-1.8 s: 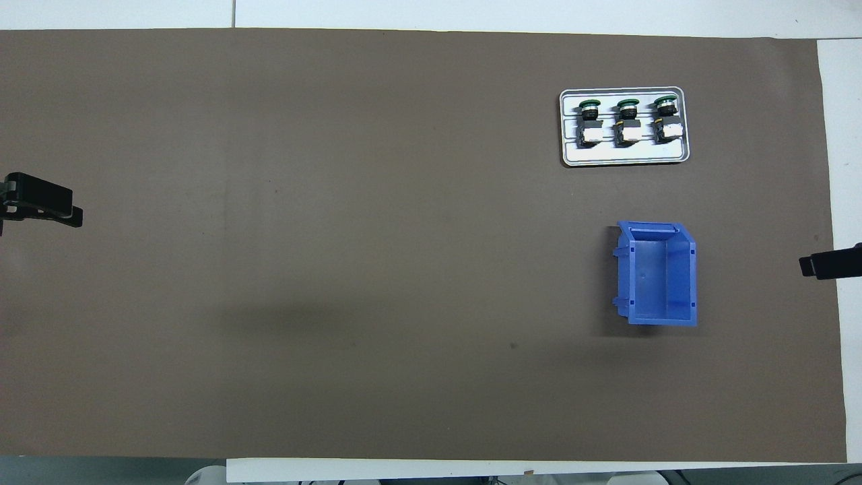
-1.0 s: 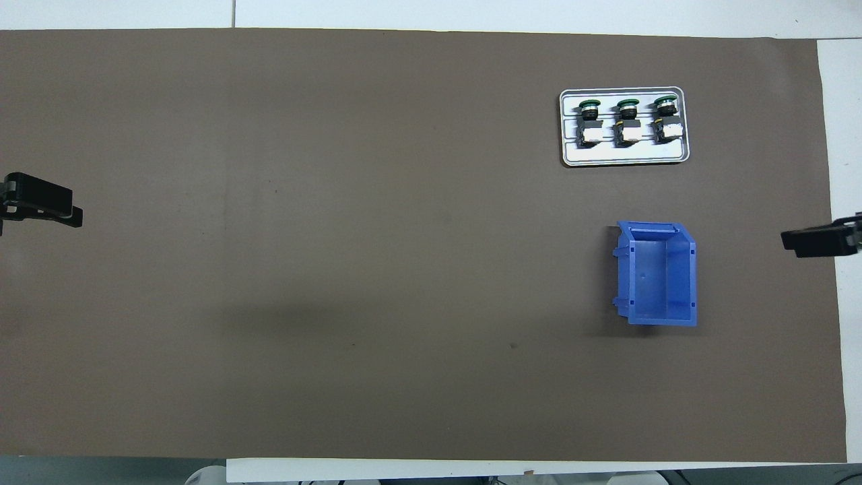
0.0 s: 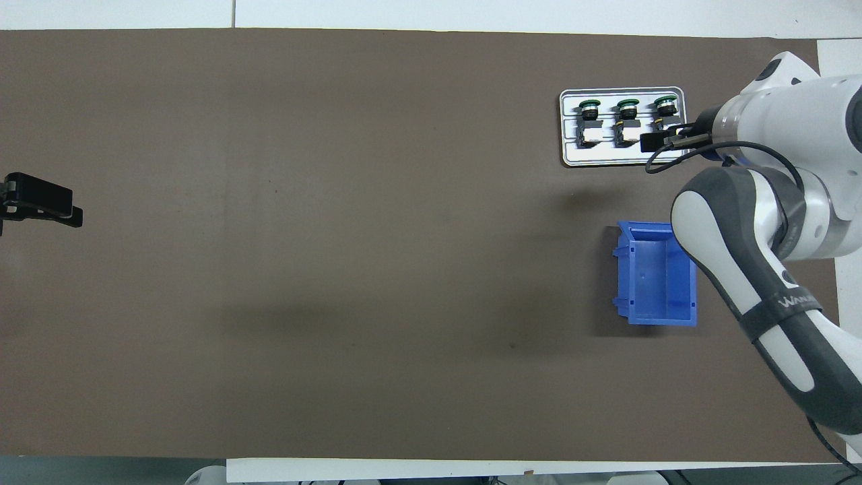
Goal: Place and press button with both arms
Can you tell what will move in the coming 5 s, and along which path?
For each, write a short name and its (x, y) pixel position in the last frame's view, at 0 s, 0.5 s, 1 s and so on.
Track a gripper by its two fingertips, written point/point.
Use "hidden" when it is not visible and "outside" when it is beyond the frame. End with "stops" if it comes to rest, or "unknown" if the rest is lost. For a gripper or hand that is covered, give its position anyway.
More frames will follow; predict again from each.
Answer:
robot's right gripper: (697, 130)/(646, 140) (675, 111)/(625, 121) (675, 102)/(627, 112) (635, 94)/(590, 102) (614, 97)/(571, 103) (607, 111)/(566, 117) (607, 119)/(567, 125) (598, 124)/(574, 128) (596, 126)/(576, 129) (639, 123)/(615, 122) (591, 144)/(571, 129)

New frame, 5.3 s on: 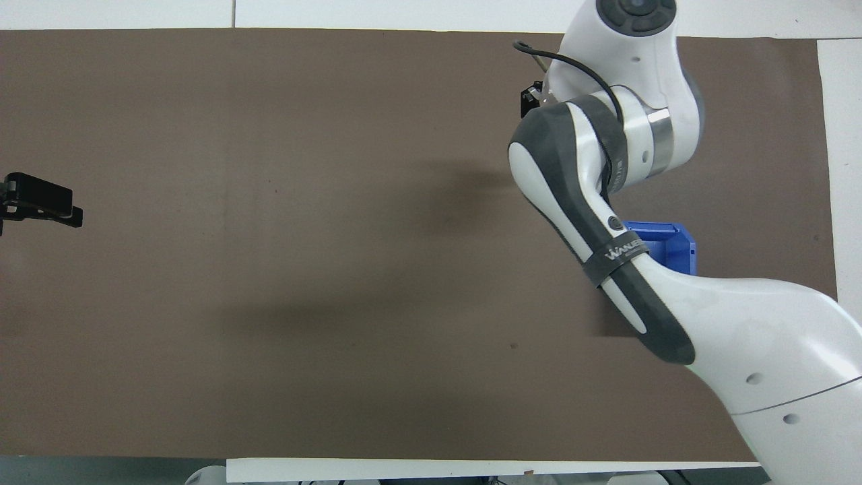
green push button: hidden hidden (421, 194) (416, 213) (423, 223) (429, 229) stops
robot's left gripper: (71, 217)/outside (71, 217)/outside (71, 217)/outside (71, 217)/outside (71, 217)/outside (71, 217)/outside (71, 217)/outside (91, 205)/(20, 244) (215, 170)/(187, 232) (357, 191)/(354, 245) (419, 210)/(423, 257)
robot's right gripper: (548, 160)/(534, 140) (474, 187)/(465, 164) (428, 206)/(422, 184) (419, 227)/(414, 205) (427, 237)/(423, 216) (431, 244)/(426, 217) (439, 255)/(429, 216) (501, 221)/(473, 183) (623, 181)/(575, 153) (770, 161)/(708, 147) (843, 196)/(767, 183)

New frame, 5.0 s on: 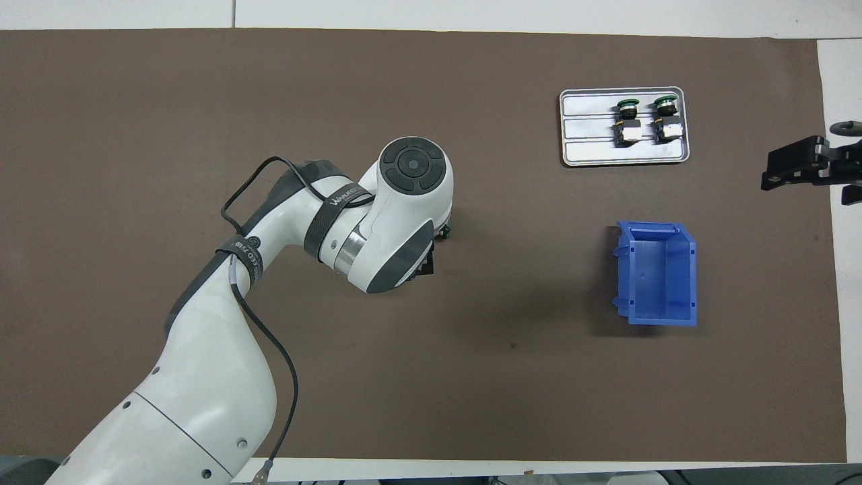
green push button: (430, 230) hidden hidden hidden hidden (424, 191) (432, 199) (422, 208) (431, 213) (427, 222) (423, 231)
robot's left gripper: (418, 210)/(422, 257) (433, 199)/(440, 244) (436, 198)/(443, 240) (438, 208)/(442, 233) (438, 209)/(442, 228) (429, 181)/(433, 203) (435, 186)/(436, 210) (424, 191)/(425, 214) (433, 197)/(433, 221) (443, 200)/(445, 223) (427, 216)/(428, 238)
robot's right gripper: (843, 195)/(767, 182) (838, 201)/(762, 188) (841, 201)/(766, 188) (839, 201)/(763, 188) (839, 201)/(763, 188) (839, 201)/(763, 188) (839, 201)/(763, 188) (830, 196)/(754, 193) stops

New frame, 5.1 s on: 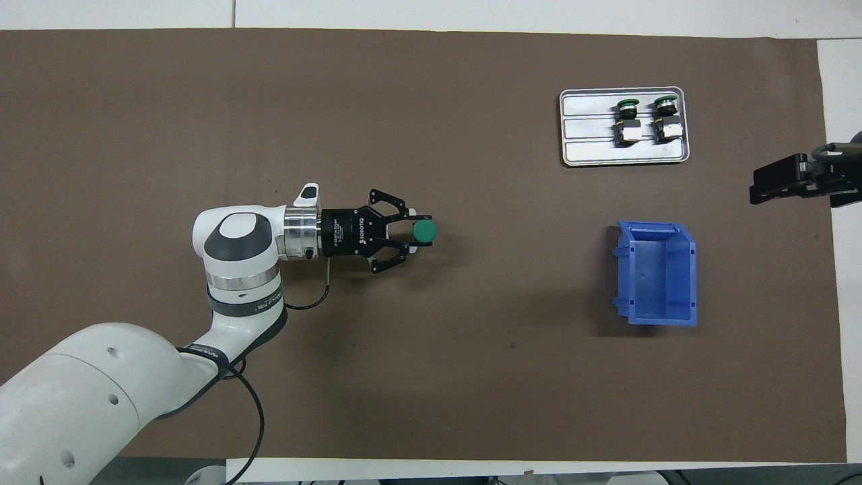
robot's left gripper: (427, 216)/(427, 238) (427, 217)/(427, 239) (428, 220)/(429, 241) (416, 204)/(419, 252) (396, 207)/(394, 256) (357, 191)/(338, 242) (316, 194)/(272, 237) (328, 213)/(289, 233) (383, 245)/(379, 246) (407, 239)/(406, 239) (416, 228)/(415, 228)

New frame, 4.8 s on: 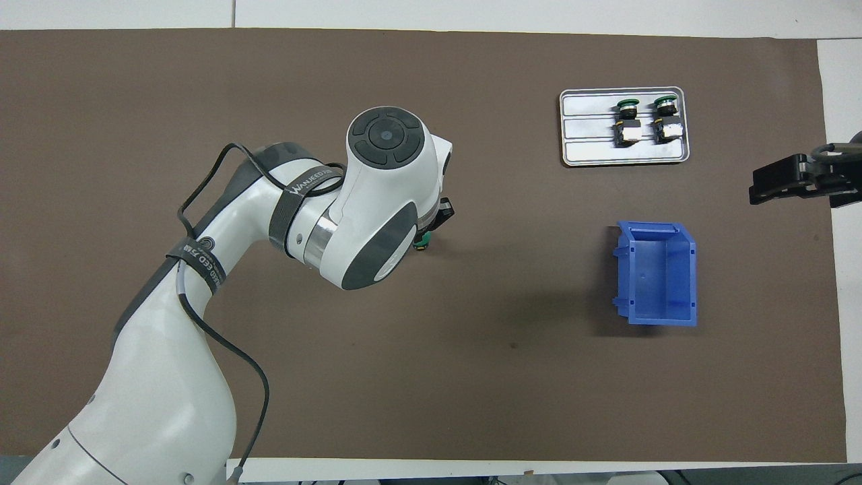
robot's left gripper: (414, 234)/(414, 235) (416, 229)/(416, 229) (417, 232)/(417, 232) (418, 232)/(418, 232) (417, 232)/(417, 232) (398, 224)/(397, 224) (309, 201)/(273, 219) (199, 181)/(134, 204) (81, 197)/(4, 212) (84, 204)/(8, 213) (95, 206)/(19, 213)
robot's right gripper: (831, 198)/(755, 196) (831, 198)/(755, 196) (831, 198)/(755, 196) (831, 198)/(755, 196) (831, 198)/(755, 196) (831, 199)/(755, 196) (831, 205)/(756, 202) (746, 172)/(680, 170) (604, 186)/(546, 182) (526, 211)/(474, 215) (469, 200)/(420, 204)

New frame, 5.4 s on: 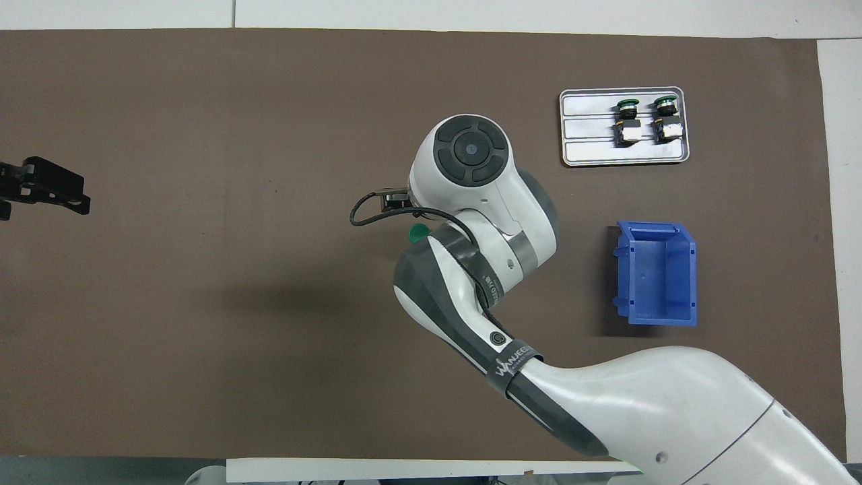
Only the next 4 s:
green push button: (419, 237) hidden hidden hidden hidden hidden hidden hidden (733, 237)
robot's right gripper: (450, 205)/(402, 207) (439, 221)/(393, 225) (439, 226)/(397, 228) (431, 229)/(404, 231) (430, 229)/(411, 229) (471, 207)/(450, 207) (588, 191)/(563, 188) (710, 209)/(684, 199) (745, 241)/(725, 224)

